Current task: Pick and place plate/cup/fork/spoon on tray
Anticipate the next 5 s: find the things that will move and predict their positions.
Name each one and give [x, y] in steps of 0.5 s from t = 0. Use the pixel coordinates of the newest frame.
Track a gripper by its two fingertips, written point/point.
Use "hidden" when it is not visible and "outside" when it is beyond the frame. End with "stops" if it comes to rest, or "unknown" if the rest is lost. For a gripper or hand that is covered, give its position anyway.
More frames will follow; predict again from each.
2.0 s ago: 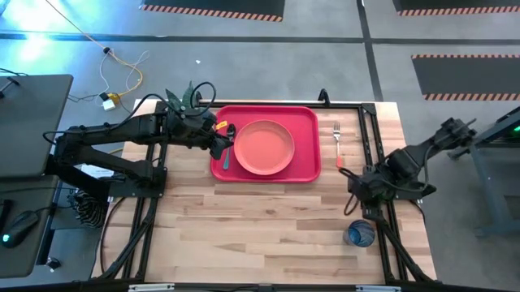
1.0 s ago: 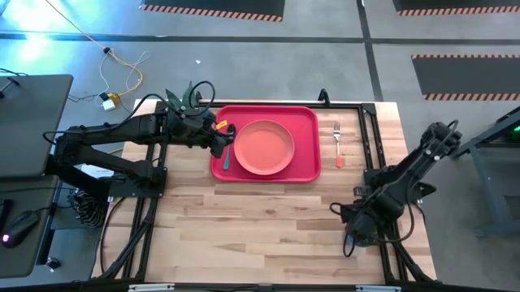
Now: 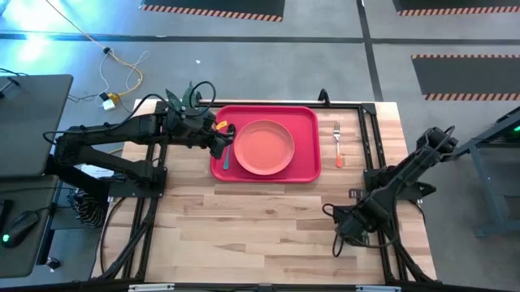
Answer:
translucent blue cup: hidden [347, 226] [322, 198] [301, 161] [301, 110] [312, 77] [307, 93] [310, 114] [307, 120] stops
robot's left gripper: [228, 137]/[232, 141] [228, 137]/[232, 141] [228, 136]/[232, 141] [228, 135]/[232, 141] [222, 119]/[227, 125] [211, 93]/[218, 97] [201, 82]/[209, 86] [198, 80]/[205, 82] stops
robot's right gripper: [353, 220]/[353, 220] [346, 212]/[346, 212] [328, 187]/[328, 187] [308, 156]/[308, 156] [317, 102]/[317, 102] [324, 70]/[324, 70] [318, 89]/[318, 89] [319, 111]/[319, 111] [314, 115]/[314, 115] stops

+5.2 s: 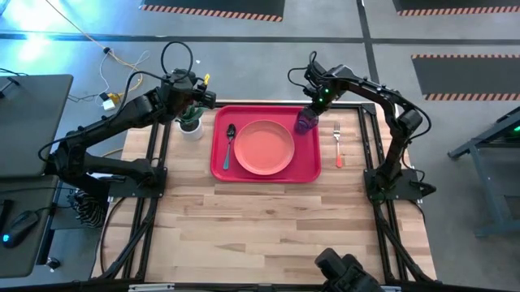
robot's left gripper: [197, 79]/[205, 82] [197, 79]/[205, 82] [197, 80]/[205, 83] [197, 80]/[205, 83] [199, 84]/[206, 87] [203, 89]/[209, 93] stops
robot's right gripper: [313, 115]/[313, 115] [312, 116]/[314, 114] [311, 112]/[314, 110] [316, 106]/[318, 104] [323, 113]/[326, 112] [333, 139]/[337, 138] [337, 148]/[342, 148] [338, 148]/[344, 148] [337, 144]/[343, 144] [336, 144]/[342, 144] [336, 148]/[340, 148]

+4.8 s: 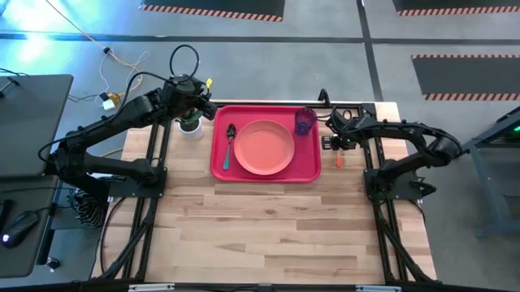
fork with orange handle: [338, 144] [339, 144] [339, 142] [338, 133] [331, 122] [325, 110] [298, 116] [271, 122] [249, 128] [237, 135] [231, 129]
robot's left gripper: [203, 89]/[210, 93] [203, 89]/[210, 93] [203, 89]/[210, 93] [203, 89]/[210, 94] [202, 91]/[209, 96] [202, 92]/[208, 97] [200, 96]/[206, 101] [196, 101]/[202, 106] stops
robot's right gripper: [336, 147]/[341, 147] [338, 148]/[338, 148] [338, 143]/[338, 143] [339, 134]/[339, 134] [332, 120]/[332, 120] [323, 109]/[323, 109] [300, 100]/[300, 100] [270, 114]/[270, 114] [247, 134]/[247, 134] [240, 139]/[240, 139] [230, 132]/[230, 132]

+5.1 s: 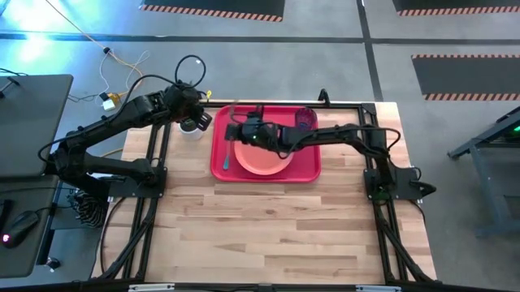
fork with orange handle: [231, 128] [231, 109] [228, 118] [224, 130] [222, 142] [222, 144] [222, 145] [222, 147] stops
robot's left gripper: [196, 102]/[203, 107] [194, 99]/[200, 104] [189, 89]/[195, 94] [184, 87]/[190, 92] stops
robot's right gripper: [230, 128]/[230, 128] [230, 107]/[230, 107] [225, 120]/[225, 120] [222, 131]/[222, 131] [221, 138]/[221, 138] [219, 144]/[220, 144] stops

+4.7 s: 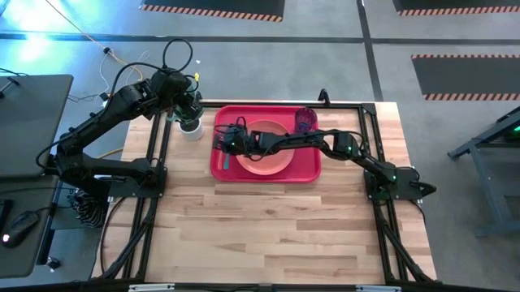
robot's left gripper: [185, 88]/[191, 94] [185, 88]/[191, 94] [184, 90]/[190, 96] [191, 105]/[196, 110] [189, 118]/[195, 121] [202, 131]/[210, 133] [212, 142]/[218, 144] [221, 146]/[225, 148] [225, 148]/[228, 150] stops
robot's right gripper: [220, 146]/[221, 146] [219, 145]/[222, 146] [217, 137]/[219, 137] [238, 118]/[242, 117] [276, 77]/[279, 75] [299, 70]/[303, 68] [300, 75]/[303, 73] stops

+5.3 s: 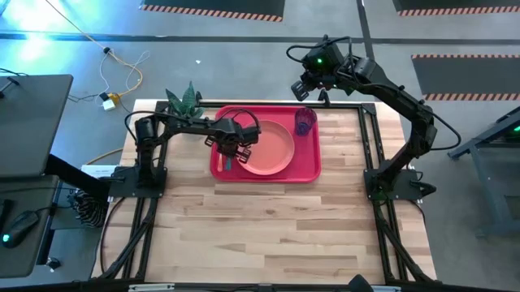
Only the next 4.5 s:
robot's left gripper: [227, 153]/[227, 153] [226, 154]/[226, 154] [225, 145]/[225, 145] [219, 144]/[224, 146] [219, 145]/[224, 147] [217, 144]/[223, 146] [217, 150]/[222, 151] [220, 150]/[221, 151] [220, 148]/[221, 148] [217, 145]/[218, 146]

